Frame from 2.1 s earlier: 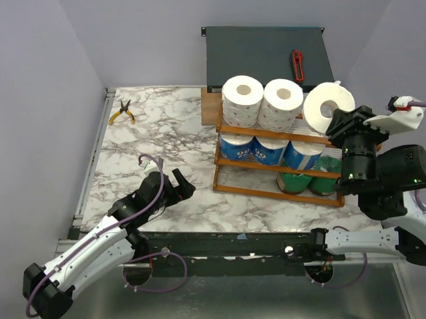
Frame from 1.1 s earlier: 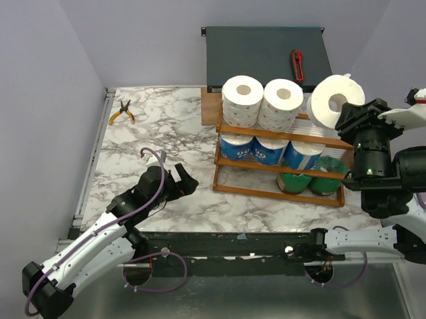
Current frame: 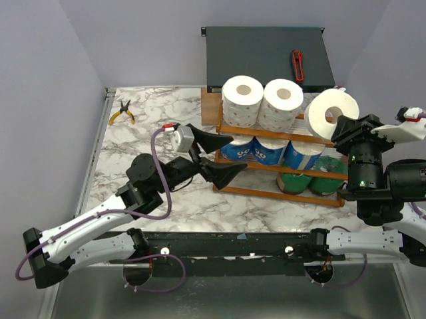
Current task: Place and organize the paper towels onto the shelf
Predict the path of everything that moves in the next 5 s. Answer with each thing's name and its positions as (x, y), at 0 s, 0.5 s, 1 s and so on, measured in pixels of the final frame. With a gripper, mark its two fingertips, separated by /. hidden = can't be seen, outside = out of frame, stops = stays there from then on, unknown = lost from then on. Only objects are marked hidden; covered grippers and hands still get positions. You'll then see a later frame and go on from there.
white patterned paper towel roll: (331, 114) (333, 115) (324, 116) (322, 116) (327, 117) stops
robot's left gripper: (232, 138)/(246, 161) (271, 123)/(284, 156) (297, 118)/(307, 155) (302, 112)/(314, 147) (298, 104)/(314, 136) (291, 108)/(308, 139) (275, 74)/(298, 91) (272, 99)/(295, 109) (290, 110)/(313, 122) (296, 110)/(319, 121) (306, 111)/(325, 120)
robot's right gripper: (343, 115)/(351, 119) (345, 116)/(353, 120) (334, 116)/(342, 120) (331, 116)/(340, 120) (342, 116)/(349, 120) (341, 118)/(348, 122) (341, 119)/(349, 122) (341, 119)/(349, 123) (338, 119)/(346, 122) (336, 119)/(344, 122) (341, 119)/(348, 123)

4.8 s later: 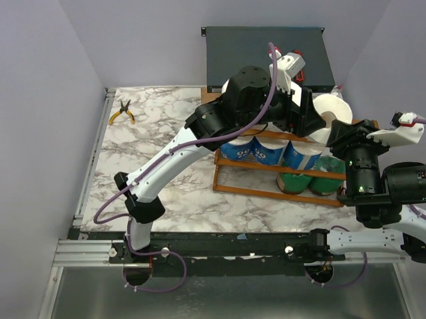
white patterned paper towel roll: (326, 119) (332, 119) (336, 120) (327, 120) (325, 118) (324, 125) stops
robot's left gripper: (303, 111)/(324, 122) (312, 112)/(323, 117) (319, 114)/(323, 116) (311, 108)/(315, 109) (311, 104)/(316, 105) (309, 101)/(323, 102) (309, 100)/(325, 101) (307, 99)/(326, 101) (302, 98)/(322, 103) (280, 142)/(298, 161) (304, 138)/(320, 161)
robot's right gripper: (337, 119)/(345, 122) (342, 119)/(350, 123) (341, 116)/(359, 125) (338, 111)/(366, 126) (339, 111)/(366, 127) (337, 112)/(365, 127) (337, 115)/(362, 127) (332, 117)/(357, 127) (336, 117)/(359, 128) (345, 113)/(371, 127) (349, 111)/(373, 127)

